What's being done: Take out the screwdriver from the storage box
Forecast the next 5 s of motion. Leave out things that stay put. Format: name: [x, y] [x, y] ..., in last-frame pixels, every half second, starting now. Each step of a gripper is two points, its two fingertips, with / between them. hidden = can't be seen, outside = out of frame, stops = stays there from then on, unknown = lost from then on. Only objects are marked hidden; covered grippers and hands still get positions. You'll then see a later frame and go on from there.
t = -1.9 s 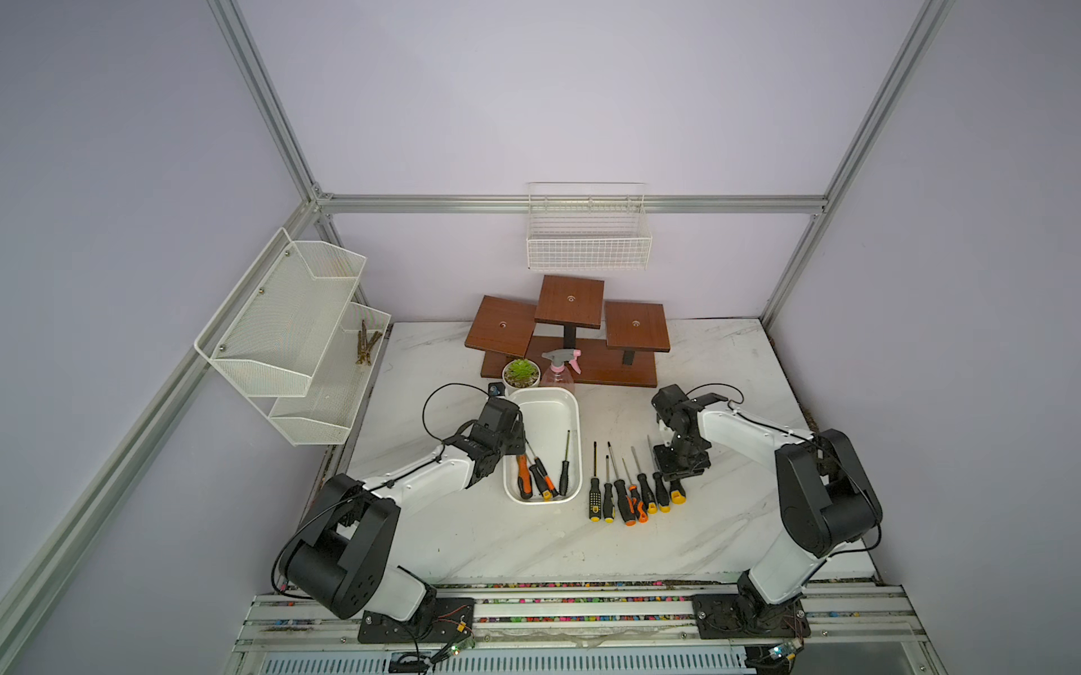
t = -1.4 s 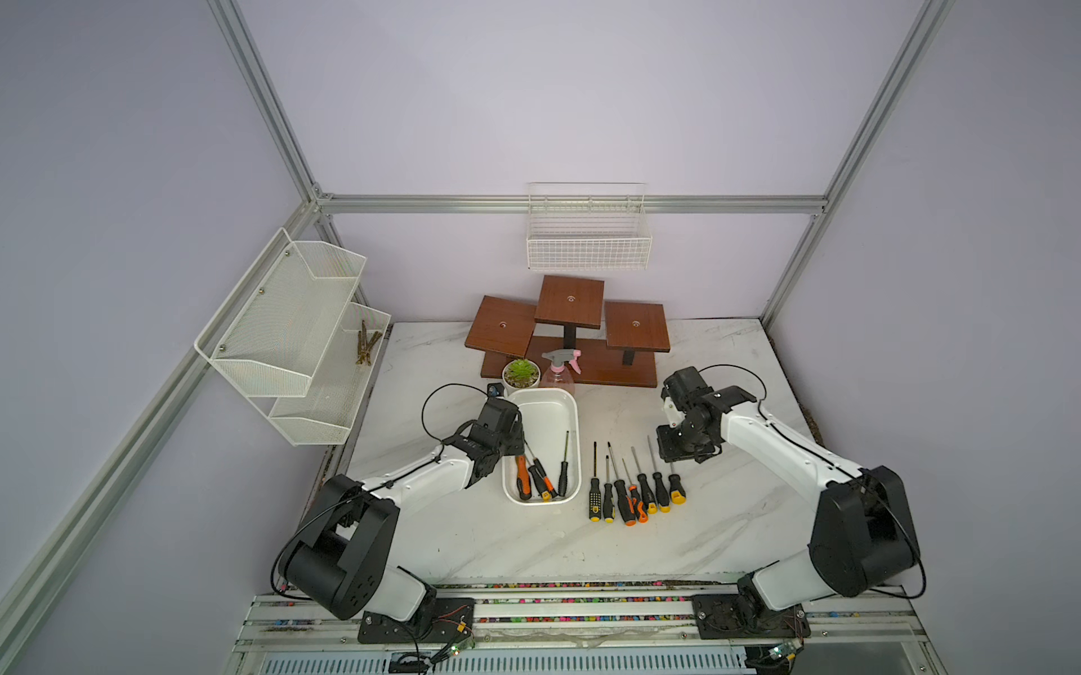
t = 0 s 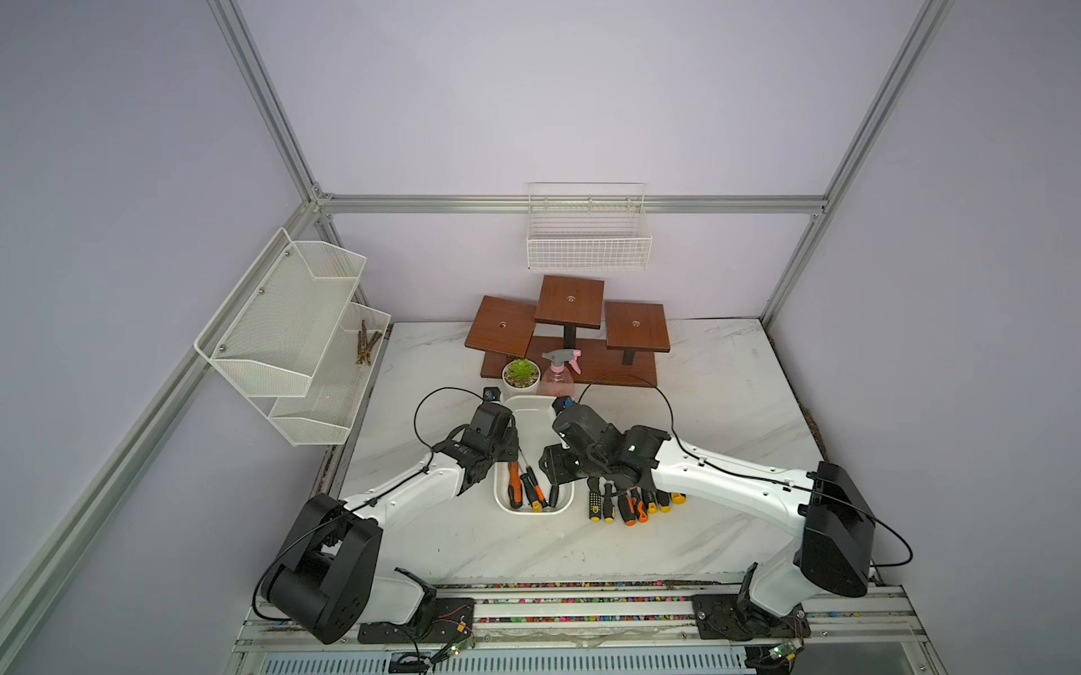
slim black screwdriver: [556, 479] [554, 481] [556, 476] [551, 470] [546, 464] [547, 463] [557, 454] [583, 453] [622, 457] [661, 461] [681, 465]
robot's right gripper: [539, 466]/[556, 462] [539, 475]/[553, 472] [546, 471]/[560, 468] [547, 475]/[559, 472] [543, 470]/[550, 469] [541, 466]/[548, 465] [550, 461]/[557, 460] [582, 461]/[589, 459] [647, 460]/[654, 459] [673, 464]/[680, 464] [682, 470]/[690, 470]

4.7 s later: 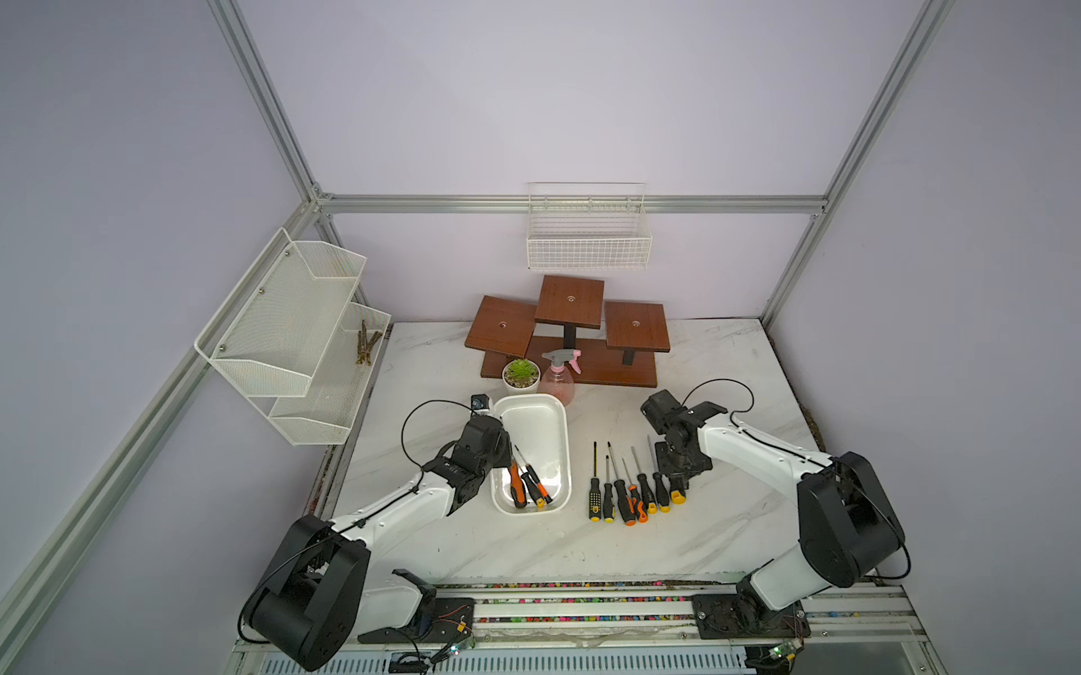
robot's right gripper: [677, 468]/[685, 467] [684, 474]/[691, 473] [685, 476]/[692, 476] [683, 477]/[692, 476] [682, 475]/[694, 475] [668, 449]/[680, 450] [592, 465]/[604, 464] [530, 472]/[541, 470] [526, 474]/[538, 470] [526, 483]/[537, 479] [522, 483]/[532, 478]

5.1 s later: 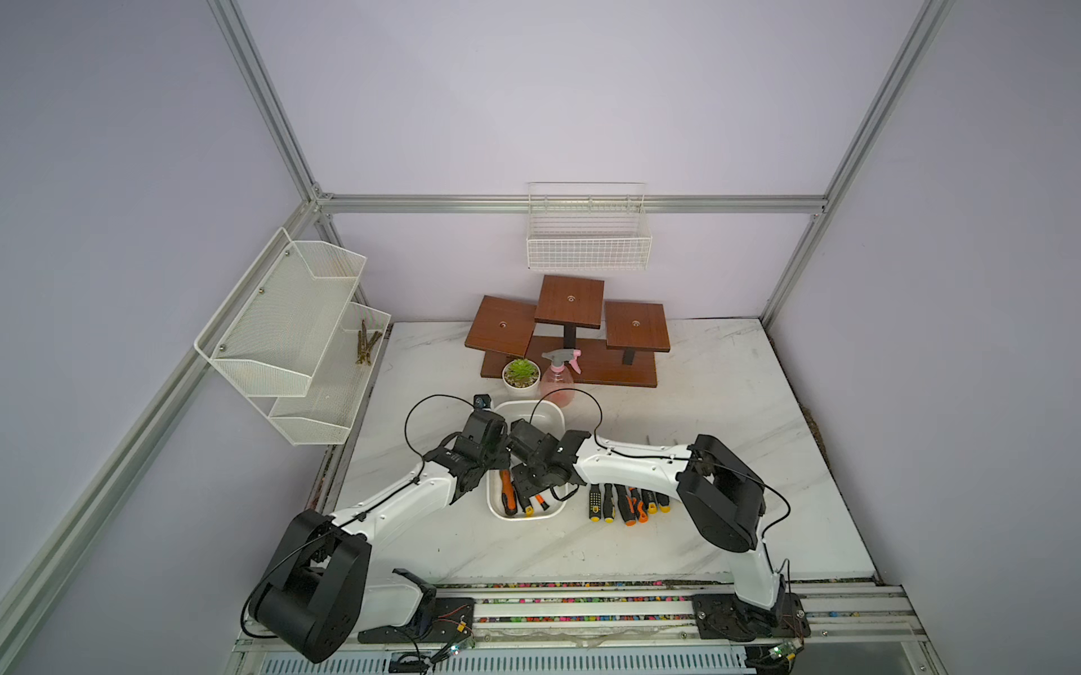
small orange and black screwdriver: [532, 484] [532, 482] [531, 482] [534, 480] [573, 467] [662, 454] [691, 451] [697, 460] [701, 467] stops
robot's right gripper: [522, 482]/[532, 478] [527, 477]/[532, 474] [526, 476]/[530, 474] [518, 467]/[523, 465] [562, 457]/[567, 455] [654, 441]/[659, 440] [684, 444]/[689, 444] [699, 453]/[704, 453] [697, 461]/[702, 461] stops

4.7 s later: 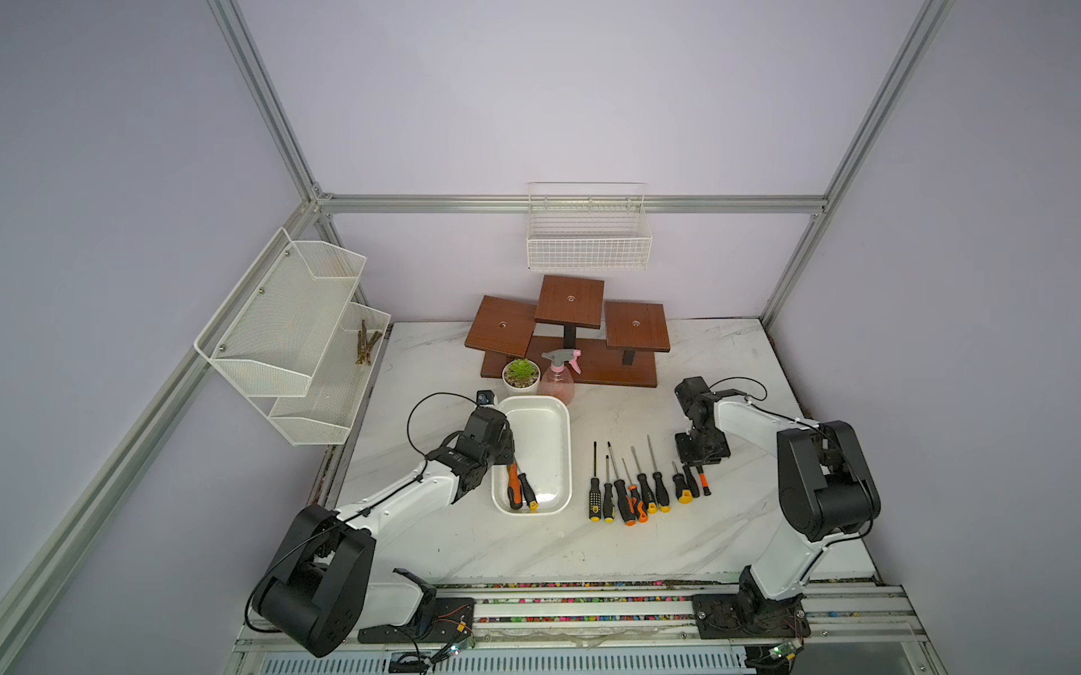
black screwdriver with yellow end: [525, 484] [525, 485] [526, 487] [527, 489] [527, 489] [530, 488] [533, 486] [536, 484] [538, 485] [542, 484] [552, 472]
robot's right gripper: [693, 463]/[702, 462] [688, 441]/[698, 441] [594, 443]/[604, 442] [536, 488]/[549, 485] [522, 491]/[535, 487] [520, 488]/[532, 484] [521, 484]/[532, 480] [528, 487]/[538, 483] [537, 488]/[543, 485] stops

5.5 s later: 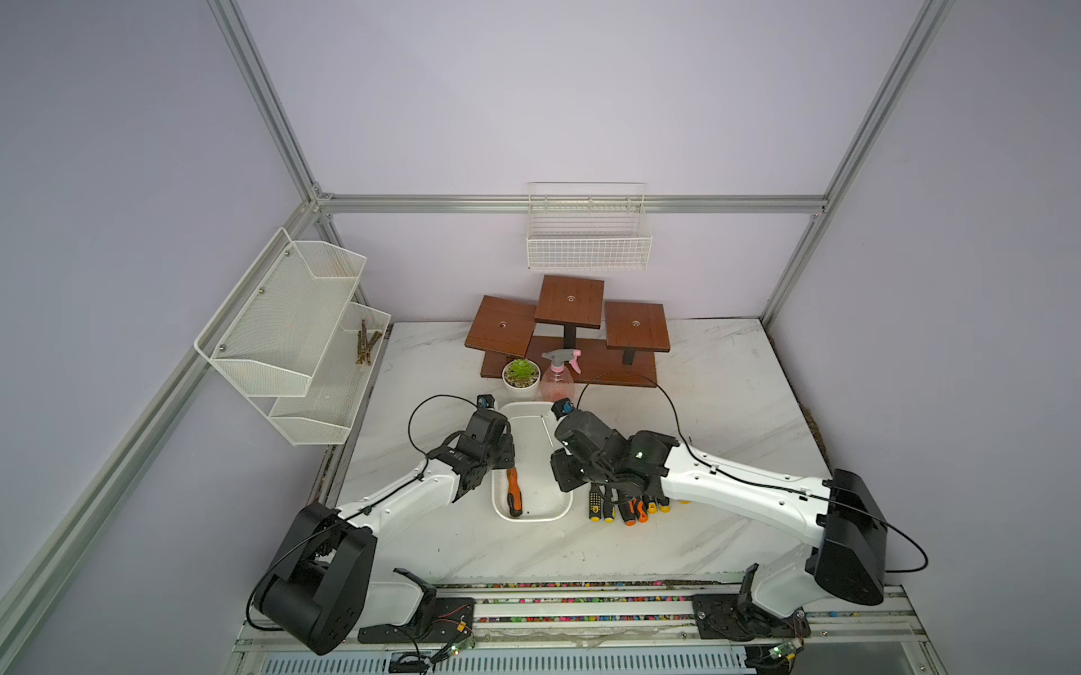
black screwdriver with yellow end: [562, 461] [644, 456] [664, 452] [693, 444] [708, 442] [713, 446] [713, 456] stops
robot's right gripper: [552, 464]/[559, 462] [632, 455]/[639, 453] [656, 456]/[663, 455] [688, 443]/[695, 443] [706, 445]/[713, 444] [711, 449]/[718, 448] [709, 462]/[716, 460] [709, 462]/[715, 460] [706, 461]/[714, 460] [701, 460]/[717, 457] [698, 434]/[715, 434]

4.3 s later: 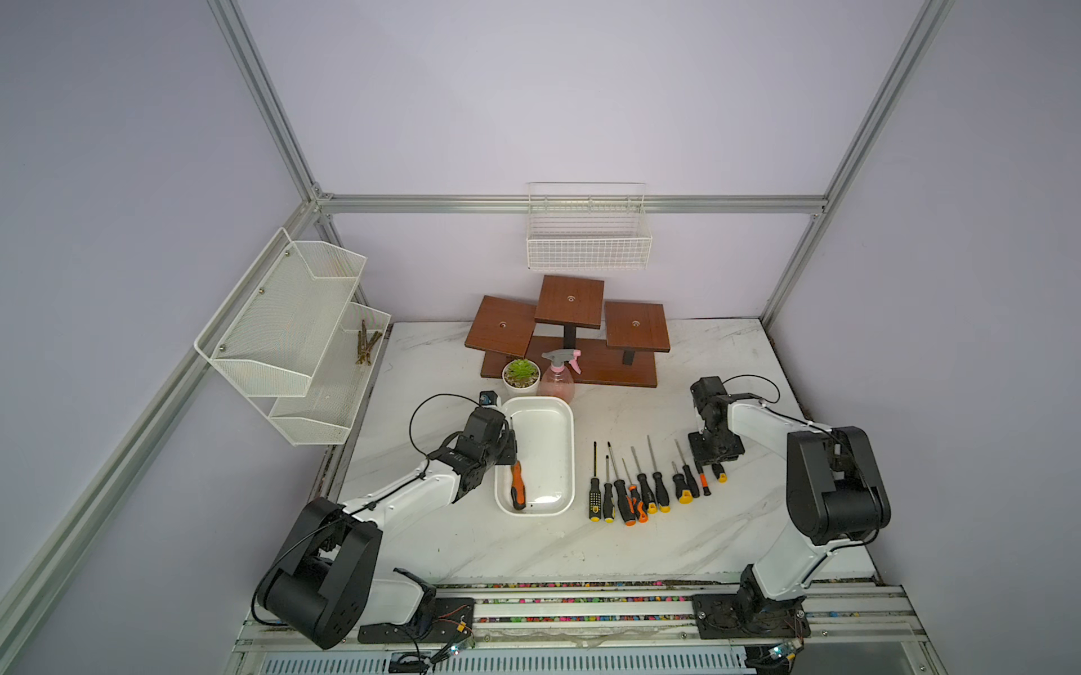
robot's right gripper: [703, 460]/[717, 458] [702, 449]/[718, 447] [664, 430]/[680, 429] [584, 462]/[600, 459] [522, 471]/[540, 466] [516, 481]/[534, 476] [512, 478]/[529, 473] [521, 468]/[534, 466] stops

